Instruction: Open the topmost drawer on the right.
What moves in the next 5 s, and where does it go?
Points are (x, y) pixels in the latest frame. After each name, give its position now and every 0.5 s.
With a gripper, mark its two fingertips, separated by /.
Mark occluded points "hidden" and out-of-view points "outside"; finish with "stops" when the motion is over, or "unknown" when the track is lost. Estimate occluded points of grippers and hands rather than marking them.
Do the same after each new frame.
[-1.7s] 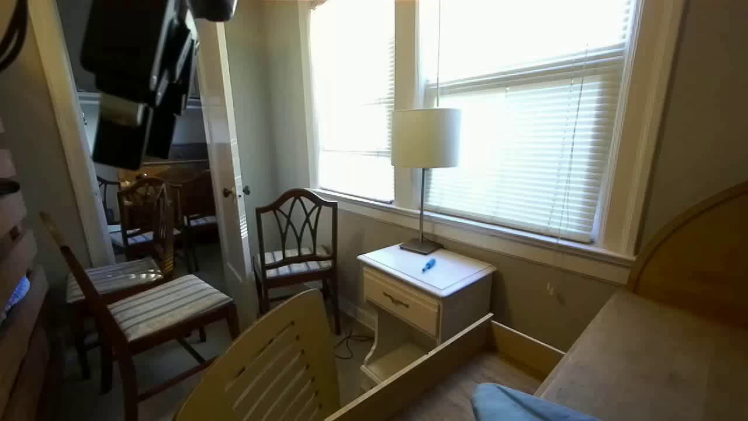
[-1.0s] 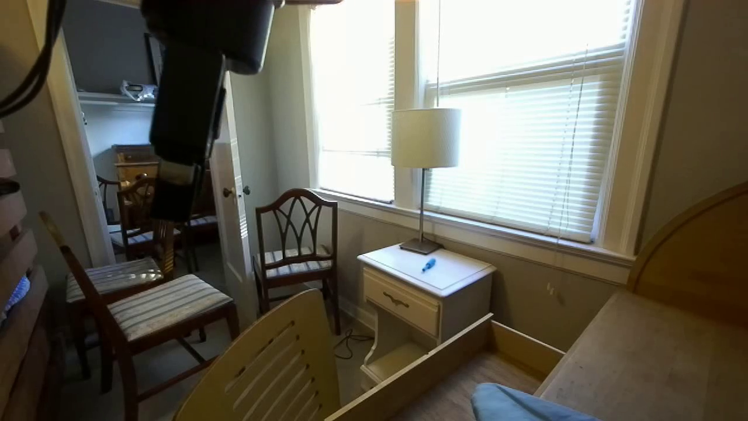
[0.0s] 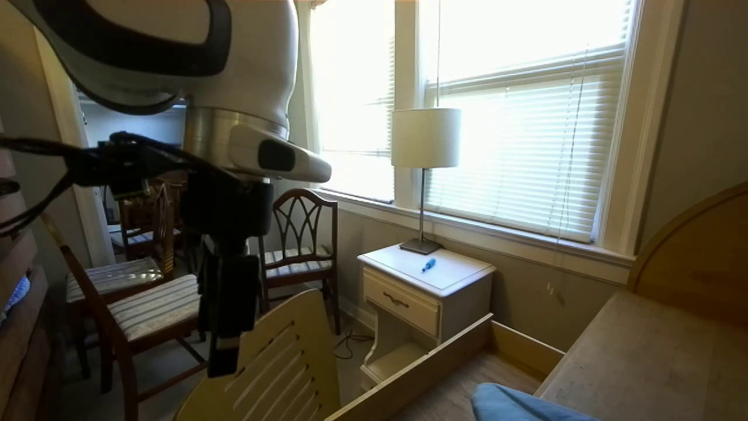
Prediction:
gripper: (225, 373)/(212, 333) (228, 375)/(213, 336) (270, 403)/(239, 375) outside outside outside outside outside outside outside outside

